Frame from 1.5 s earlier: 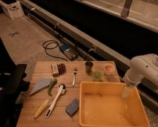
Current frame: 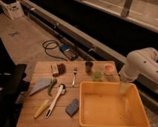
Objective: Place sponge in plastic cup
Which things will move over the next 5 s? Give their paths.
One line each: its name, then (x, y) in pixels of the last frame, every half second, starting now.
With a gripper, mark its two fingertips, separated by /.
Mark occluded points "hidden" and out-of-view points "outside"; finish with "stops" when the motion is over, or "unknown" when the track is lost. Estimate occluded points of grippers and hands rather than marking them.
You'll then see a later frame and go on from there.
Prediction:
robot's right gripper: (120, 92)/(119, 74) (104, 90)/(99, 72) (97, 93)/(91, 74) (97, 93)/(91, 74) (86, 92)/(79, 74) (75, 96)/(66, 80) (74, 99)/(64, 83) (73, 100)/(63, 84) (72, 104)/(62, 88) (71, 112)/(63, 96) (71, 116)/(62, 99)

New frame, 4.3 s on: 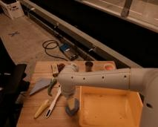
blue-gray sponge: (73, 107) (73, 107) (73, 107) (73, 107) (73, 107) (73, 108) (73, 108) (67, 100) (65, 89) (66, 81) (72, 76)
robot's right gripper: (71, 108)/(63, 92) (71, 115)/(62, 99) (71, 116)/(62, 99) (74, 118)/(66, 102) (72, 116)/(68, 106) (70, 111)/(69, 110) (70, 111)/(69, 110) (60, 104)/(60, 103) (55, 95)/(54, 94) (65, 81)/(65, 80) (66, 80)/(66, 80)

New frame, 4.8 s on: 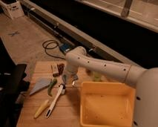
blue-gray sponge: (70, 78) (75, 75) (81, 72) (86, 69) (92, 70) (93, 70) (95, 70) (97, 71) (98, 72) stops
robot's right gripper: (66, 80)/(66, 80) (67, 80)/(66, 79) (73, 73)/(73, 72) (83, 70)/(83, 69) (89, 70)/(89, 69) (89, 70)/(89, 69) (91, 70)/(91, 69) (92, 70)/(93, 69) (93, 74)/(95, 67) (93, 77)/(95, 66) (93, 76)/(95, 65)

